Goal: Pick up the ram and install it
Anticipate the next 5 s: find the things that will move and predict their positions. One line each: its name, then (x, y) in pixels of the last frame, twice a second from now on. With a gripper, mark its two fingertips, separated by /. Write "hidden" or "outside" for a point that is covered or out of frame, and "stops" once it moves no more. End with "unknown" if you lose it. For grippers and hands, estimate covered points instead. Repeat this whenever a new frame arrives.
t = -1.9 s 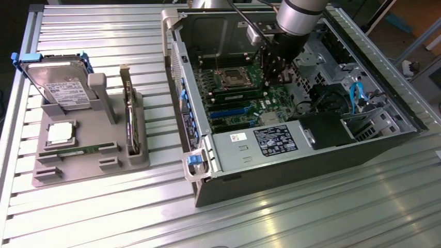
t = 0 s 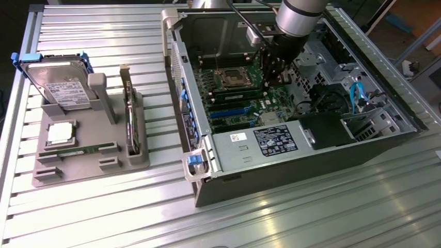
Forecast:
gripper: (264, 86)/(264, 86) (264, 86)/(264, 86) (264, 86)/(264, 87) (264, 87)/(264, 87) (265, 85)/(265, 85) (263, 85)/(263, 85) (256, 86)/(256, 86) (242, 88)/(242, 88) stops

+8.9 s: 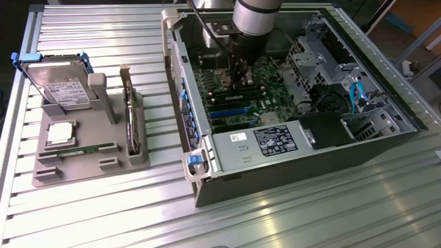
gripper: (235, 88)/(235, 88) (229, 89)/(229, 89) (226, 89)/(226, 89) stops

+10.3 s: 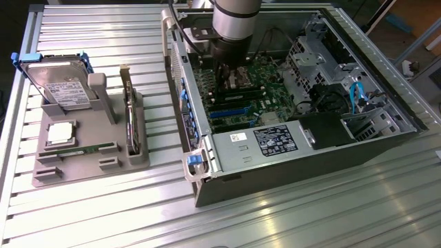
gripper: (221, 92)/(221, 92) (220, 92)/(220, 92) (220, 92)/(220, 92) (220, 92)/(220, 93) (220, 93)/(220, 93) (220, 93)/(220, 93) (221, 92)/(221, 92) (221, 89)/(221, 89) (222, 87)/(222, 87) (222, 85)/(222, 85) (223, 83)/(223, 83)

